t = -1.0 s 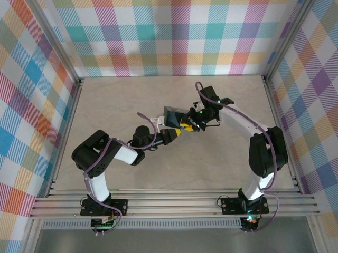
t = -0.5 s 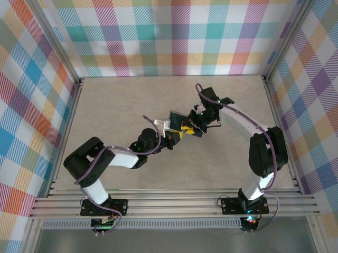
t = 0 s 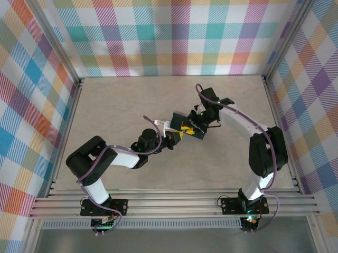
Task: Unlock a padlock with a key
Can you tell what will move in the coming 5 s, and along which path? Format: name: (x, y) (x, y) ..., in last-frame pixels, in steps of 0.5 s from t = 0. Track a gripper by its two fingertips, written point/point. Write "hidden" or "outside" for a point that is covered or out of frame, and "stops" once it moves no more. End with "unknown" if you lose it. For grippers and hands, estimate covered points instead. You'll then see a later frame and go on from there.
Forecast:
small blue padlock: (184, 131) (185, 137) (185, 138) (186, 139) (185, 142) (186, 144) (187, 147) (188, 147) (188, 146) (189, 144) (192, 137)
robot's left gripper: (182, 131)/(182, 131) (182, 138)/(182, 138) (181, 139)/(181, 139) (183, 142)/(183, 142) (183, 144)/(183, 144) (178, 146)/(182, 149) (169, 137)/(174, 139) (168, 136)/(173, 138) (168, 135)/(172, 137) (165, 136)/(170, 137) (159, 126)/(167, 128)
robot's right gripper: (183, 128)/(186, 130) (183, 134)/(186, 136) (182, 135)/(186, 137) (180, 136)/(187, 140) (185, 139)/(187, 139) (186, 139)/(188, 140) (188, 142)/(190, 142) (190, 142)/(190, 142) (194, 145)/(195, 145) (196, 143)/(196, 143) (197, 133)/(197, 133)

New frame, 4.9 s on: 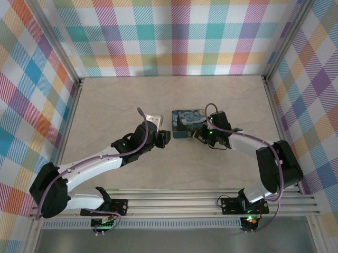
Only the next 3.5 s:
small blue padlock: (191, 137) (195, 139) (189, 160) (177, 170) (178, 166) stops
robot's left gripper: (160, 129)/(167, 131) (144, 124)/(163, 128) (129, 134)/(149, 136) (124, 145)/(143, 145) (124, 137)/(143, 139) (108, 116)/(127, 117) (102, 131)/(120, 129) (106, 127)/(123, 126)
robot's right gripper: (196, 135)/(197, 135) (199, 137)/(200, 138) (194, 159)/(195, 159) (180, 164)/(182, 164) (183, 149)/(194, 145) (218, 127)/(238, 126) (228, 127)/(247, 128) (229, 124)/(247, 126)

